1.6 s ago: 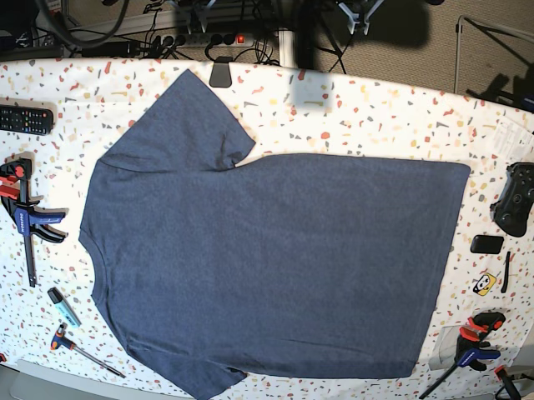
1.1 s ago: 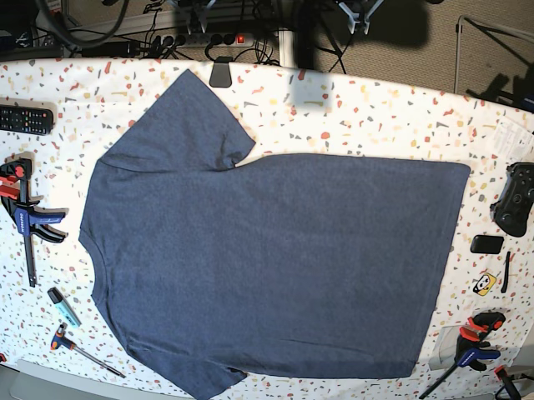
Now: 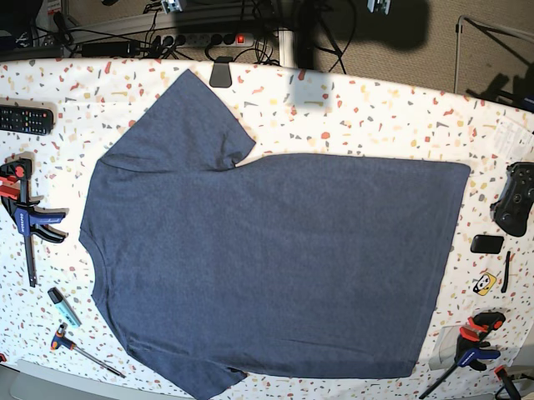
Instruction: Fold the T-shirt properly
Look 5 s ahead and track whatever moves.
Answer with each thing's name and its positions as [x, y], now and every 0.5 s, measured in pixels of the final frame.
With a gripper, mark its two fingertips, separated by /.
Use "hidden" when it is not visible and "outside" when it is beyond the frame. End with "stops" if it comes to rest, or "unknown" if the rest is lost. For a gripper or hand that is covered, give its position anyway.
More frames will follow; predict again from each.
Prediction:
robot's left gripper: outside [388, 4]/[379, 1] [428, 34]/[420, 28] [441, 76]/[436, 68] [444, 144]/[434, 126] [449, 165]/[442, 148] [438, 172]/[433, 155] [440, 167]/[440, 166] [440, 169]/[439, 168] [432, 173]/[432, 172] [428, 172]/[427, 171]
robot's right gripper: outside outside outside [142, 24]/[132, 35] [133, 50]/[124, 61] [125, 65]/[114, 75] [113, 67]/[101, 77] [102, 73]/[91, 82] [121, 75]/[102, 97] [136, 103]/[126, 125] [134, 104]/[128, 126]

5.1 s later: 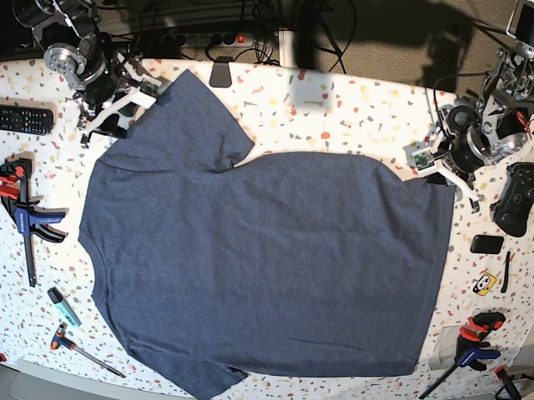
dark blue T-shirt: [254, 248] [252, 245] [250, 241] [250, 232] [254, 202] [257, 182] [256, 203] [255, 216] stops
robot's left gripper: [428, 172]/[427, 171] [434, 171]/[433, 170] [433, 171]/[433, 170] [430, 159]/[430, 158] [454, 113]/[453, 112] [462, 104]/[461, 103] [471, 150]/[470, 149] [450, 173]/[449, 172] [441, 192]/[440, 191] [433, 192]/[432, 192] [472, 204]/[463, 197]
robot's right gripper: [138, 103]/[132, 125] [159, 120]/[156, 142] [157, 131]/[157, 132] [137, 120]/[136, 121] [129, 75]/[129, 77] [125, 68]/[124, 69] [124, 125]/[123, 126] [122, 153]/[121, 154] [138, 167]/[137, 168] [137, 172]/[136, 173] [129, 190]/[118, 200]

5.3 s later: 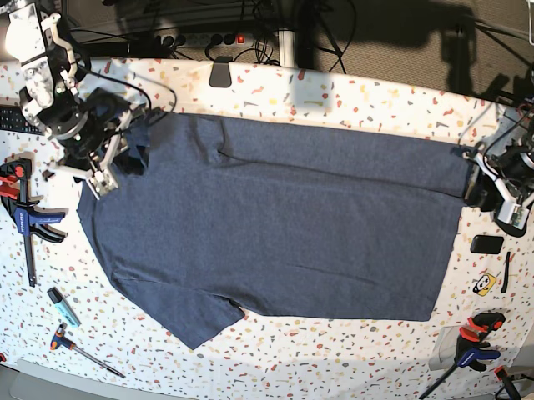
dark blue T-shirt: [258, 219] [258, 219] [258, 219] [256, 215] [255, 210] [254, 206] [254, 201] [253, 189] [253, 180] [257, 176] [257, 176]
robot's left gripper: [480, 209]/[470, 205] [434, 193]/[433, 193] [419, 183]/[419, 183] [408, 150]/[408, 150] [404, 132]/[404, 132] [435, 170]/[435, 170] [427, 136]/[427, 136] [426, 122]/[426, 122] [431, 110]/[431, 110] [462, 152]/[462, 152] [482, 229]/[469, 225]
robot's right gripper: [135, 177]/[121, 186] [154, 161]/[154, 162] [134, 159]/[134, 159] [136, 130]/[136, 130] [128, 124]/[127, 124] [128, 124]/[127, 124] [128, 123]/[127, 124] [120, 105]/[120, 105] [107, 105]/[106, 106] [88, 139]/[87, 139] [114, 186]/[101, 192]

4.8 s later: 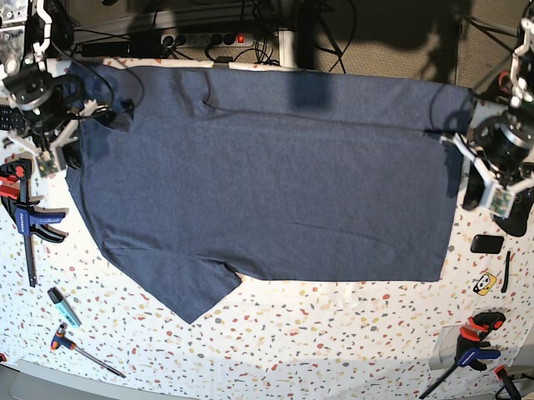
robot's left gripper: [468, 206]/[468, 206] [479, 267]/[468, 267] [445, 268]/[434, 267] [437, 259]/[428, 259] [425, 256]/[420, 255] [421, 256]/[420, 256] [417, 256]/[417, 256] [417, 256]/[417, 256] [417, 256]/[416, 256] [417, 256]/[416, 256] [417, 263]/[416, 263]
robot's right gripper: [87, 170]/[86, 170] [137, 199]/[121, 209] [138, 191]/[122, 200] [138, 190]/[122, 199] [135, 204]/[120, 213] [129, 241]/[113, 249] [129, 283]/[115, 287] [128, 260]/[115, 264] [106, 266]/[93, 270] [116, 248]/[103, 251] [113, 253]/[112, 253]

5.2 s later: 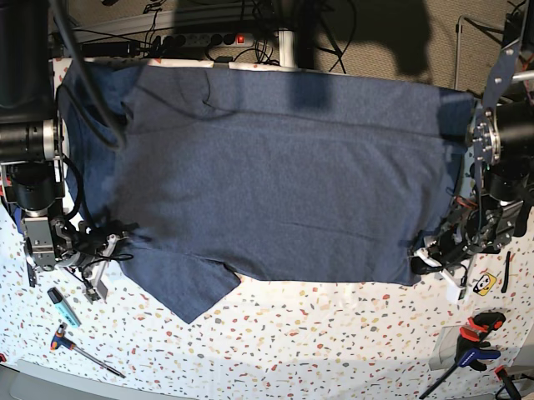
dark blue T-shirt: [257, 177] [253, 191] [253, 175] [254, 159] [254, 150] [255, 146] stops
robot's left gripper: [416, 270]/[415, 270] [420, 302]/[419, 302] [410, 277]/[410, 277] [443, 245]/[442, 245] [464, 208]/[463, 208] [464, 178]/[460, 177] [489, 207]/[470, 203] [478, 207]/[458, 204] stops
robot's right gripper: [121, 255]/[119, 256] [110, 276]/[109, 276] [107, 238]/[106, 239] [80, 210]/[79, 210] [77, 177]/[75, 177] [92, 155]/[81, 160] [118, 228]/[96, 236] [162, 250]/[141, 258] [181, 229]/[161, 237] [169, 236]/[168, 237] [206, 183]/[205, 184]

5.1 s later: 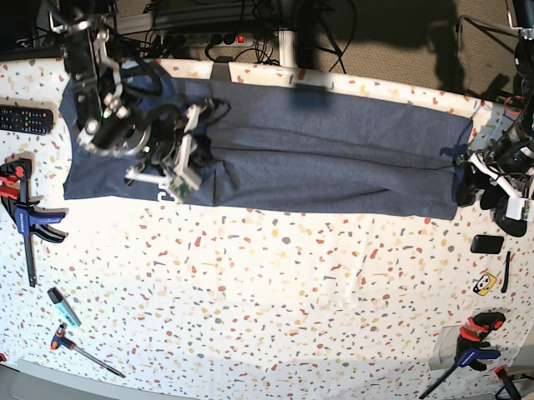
dark blue T-shirt: [258, 144] [258, 144] [258, 144] [258, 144] [258, 144] [291, 145] [276, 145] [264, 145] [252, 144] [247, 143] [247, 143]
robot's left gripper: [478, 207]/[458, 204] [479, 203]/[459, 199] [476, 182]/[458, 181] [458, 176]/[442, 175] [442, 172]/[439, 172] [488, 181]/[484, 181] [432, 182]/[427, 181] [337, 175]/[333, 174] [312, 169]/[308, 167] [294, 171]/[272, 159] [313, 181]/[291, 168]
robot's right gripper: [214, 164]/[213, 166] [232, 137]/[216, 157] [200, 163]/[181, 180] [192, 170]/[173, 185] stops

